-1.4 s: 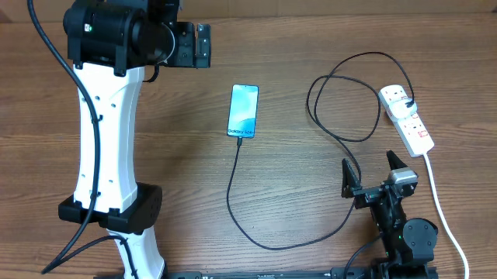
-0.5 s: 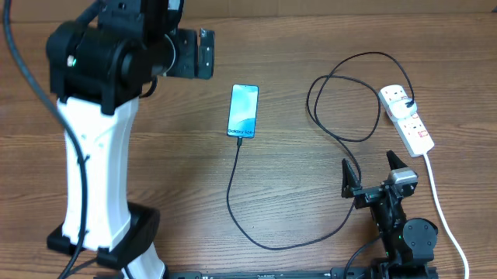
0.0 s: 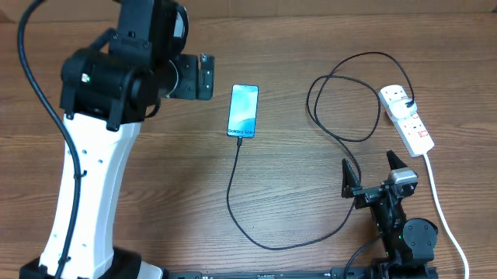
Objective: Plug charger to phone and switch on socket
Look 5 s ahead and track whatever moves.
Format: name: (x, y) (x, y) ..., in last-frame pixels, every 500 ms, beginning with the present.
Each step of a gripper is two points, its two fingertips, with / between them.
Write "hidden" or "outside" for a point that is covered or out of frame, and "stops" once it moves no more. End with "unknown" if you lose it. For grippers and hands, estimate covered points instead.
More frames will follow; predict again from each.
robot's left gripper: (157, 72)/(208, 76) (154, 122)/(201, 126) (145, 172)/(192, 175) (163, 161)/(205, 166) (174, 159)/(213, 169) (160, 154)/(200, 162) (152, 156)/(192, 162) (144, 154)/(186, 159) (140, 155)/(180, 158) (134, 157)/(173, 156) (132, 166)/(170, 160)

